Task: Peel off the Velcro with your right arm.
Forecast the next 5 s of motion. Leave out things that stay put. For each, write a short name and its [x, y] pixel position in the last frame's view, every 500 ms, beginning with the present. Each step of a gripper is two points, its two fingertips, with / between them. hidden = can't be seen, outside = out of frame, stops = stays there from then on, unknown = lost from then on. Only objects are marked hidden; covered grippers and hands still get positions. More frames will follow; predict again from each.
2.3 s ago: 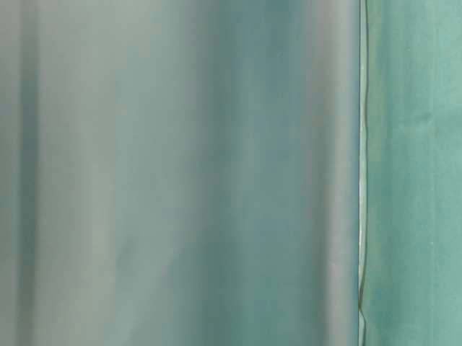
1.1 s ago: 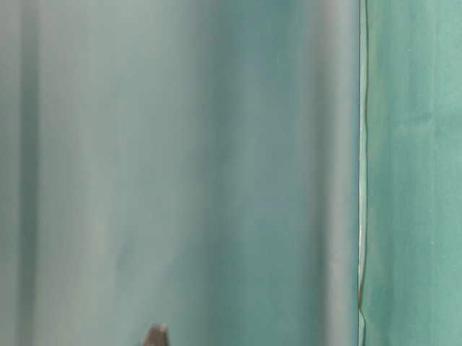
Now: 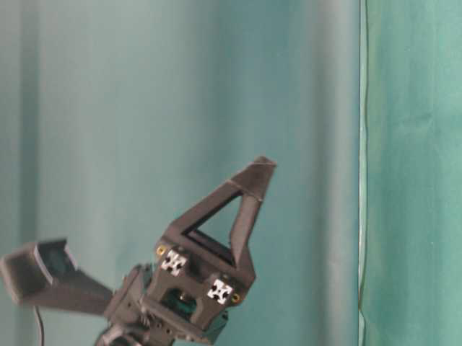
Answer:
black Velcro strap bundle: hidden hidden hidden hidden hidden hidden [392, 172] [306, 188] [256, 202] [238, 204] [236, 206]
left gripper: [269, 160]/[271, 163] [356, 164]/[358, 169] [444, 168]/[445, 175] [461, 157]/[461, 166] [461, 166]/[461, 168] [451, 171]/[452, 173] [405, 176]/[406, 179] [314, 185]/[320, 190] [259, 193]/[269, 200] [237, 195]/[250, 201] [235, 196]/[249, 203]
right gripper: outside outside outside outside outside outside outside outside [137, 39]/[185, 19] [168, 79]/[212, 58] [168, 84]/[203, 71]

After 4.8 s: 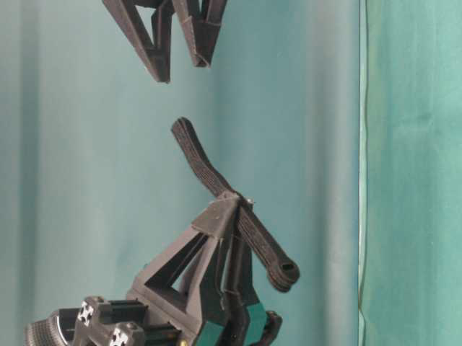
black Velcro strap bundle: [235, 205] [238, 207] [240, 209] [243, 211] [246, 214] [246, 215] [247, 216] [251, 217] stops
left gripper: [234, 195]/[248, 202] [237, 198]/[251, 204] [239, 199]/[253, 205] [242, 200]/[256, 207] [245, 202]/[259, 209] [247, 203]/[261, 210] [249, 204]/[263, 211] [252, 206]/[266, 213] stops
right gripper: [163, 81]/[202, 66] [175, 89]/[204, 78] [184, 102]/[205, 96] [191, 118]/[213, 113] [194, 125]/[216, 118] [194, 128]/[218, 120] [194, 131]/[220, 121] [194, 129]/[219, 121] [201, 125]/[224, 119] [203, 124]/[226, 120] [206, 128]/[229, 123]

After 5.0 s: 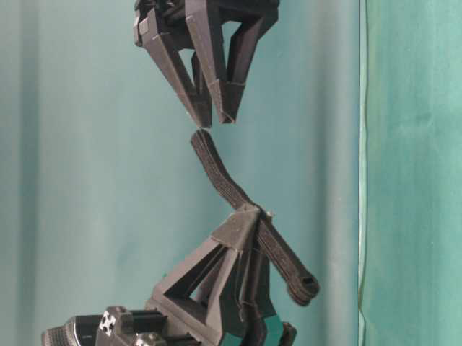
right gripper: [206, 128]/[229, 123] [203, 132]/[225, 125] [203, 140]/[230, 132] [202, 145]/[228, 139] [201, 158]/[230, 153] [204, 167]/[224, 163] [211, 167]/[219, 166] [224, 169]/[232, 168] [239, 172]/[247, 171] [254, 184]/[263, 182] [281, 207]/[291, 204]

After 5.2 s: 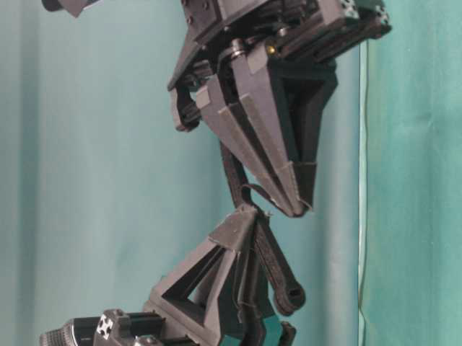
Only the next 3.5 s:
black Velcro strap bundle: [256, 213] [259, 212] [261, 212] [262, 212] [261, 214] [255, 239] [253, 266] [256, 287]
left gripper: [251, 208]/[264, 214] [253, 208]/[265, 214] [253, 208]/[266, 214] [253, 208]/[266, 214] [250, 212]/[264, 218] [248, 238]/[261, 245] [251, 270]/[264, 276] [256, 295]/[269, 300]
right gripper: [292, 216]/[302, 213] [317, 217]/[328, 213] [341, 212]/[351, 208] [346, 210]/[357, 206] [342, 194]/[378, 175] [322, 160]/[386, 122] [297, 135]/[364, 95] [277, 121]/[331, 90]

